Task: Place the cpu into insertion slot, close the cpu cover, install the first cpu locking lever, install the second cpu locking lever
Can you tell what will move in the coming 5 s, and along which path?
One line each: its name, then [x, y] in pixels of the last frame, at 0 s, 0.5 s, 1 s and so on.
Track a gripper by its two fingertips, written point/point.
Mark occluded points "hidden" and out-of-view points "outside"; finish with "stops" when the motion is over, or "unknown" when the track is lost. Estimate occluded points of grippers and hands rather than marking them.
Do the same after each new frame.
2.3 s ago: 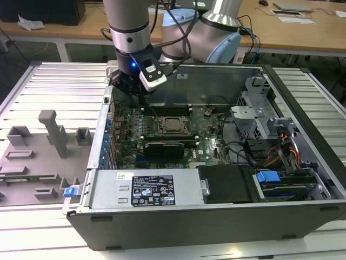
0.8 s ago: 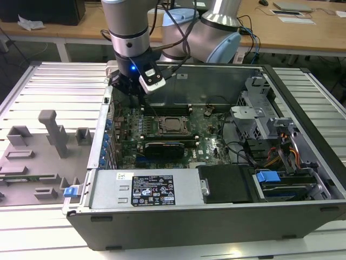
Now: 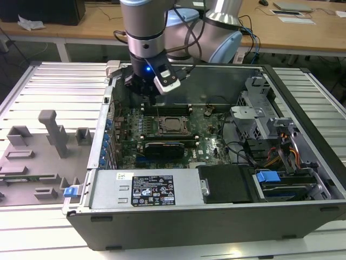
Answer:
first metal CPU locking lever: [157, 109] [163, 110] [168, 112] [170, 112] stops
gripper: [154, 104]/[154, 104] [164, 104]/[164, 104] [171, 104]/[171, 104] [172, 105]/[172, 105] [175, 107]/[175, 107] [175, 109]/[175, 109] [175, 108]/[175, 108] [176, 111]/[175, 111] stops

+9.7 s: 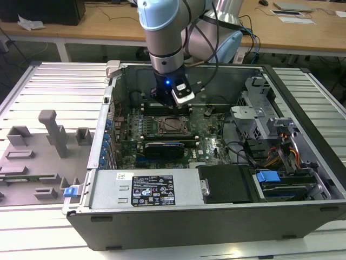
gripper: [177, 114]/[177, 114] [177, 114]/[177, 114] [177, 115]/[177, 115] [178, 114]/[177, 114] [178, 112]/[178, 112] [179, 111]/[178, 111] [176, 112]/[176, 112] [174, 114]/[174, 114] [174, 117]/[174, 117] [175, 121]/[174, 121] [175, 123]/[175, 123]

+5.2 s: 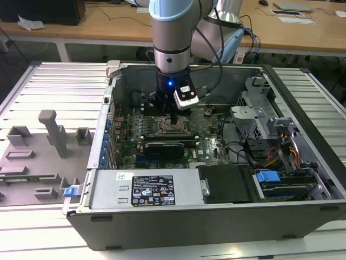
gripper: [175, 122]/[175, 122] [175, 119]/[175, 119] [175, 119]/[175, 119] [175, 119]/[175, 119] [175, 119]/[175, 119] [176, 116]/[175, 116] [176, 120]/[176, 120] [177, 124]/[176, 124] [176, 126]/[176, 126] [174, 128]/[174, 128] [167, 130]/[167, 130]

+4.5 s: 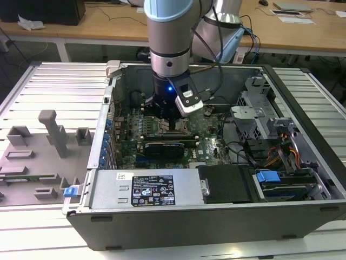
gripper: [174, 128]/[174, 128] [167, 130]/[167, 130] [164, 131]/[164, 131] [163, 132]/[163, 132] [161, 133]/[161, 133] [160, 134]/[160, 134] [159, 134]/[159, 134] [159, 134]/[159, 134] [159, 134]/[158, 134] [159, 132]/[158, 132] [159, 125]/[159, 125]

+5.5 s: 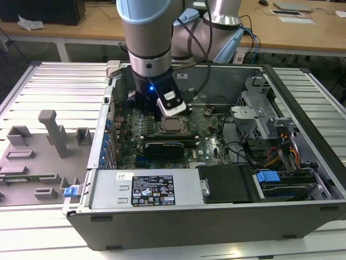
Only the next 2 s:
gripper: [159, 120]/[159, 120] [163, 121]/[163, 121] [165, 119]/[165, 119] [171, 118]/[171, 118] [176, 117]/[175, 117]

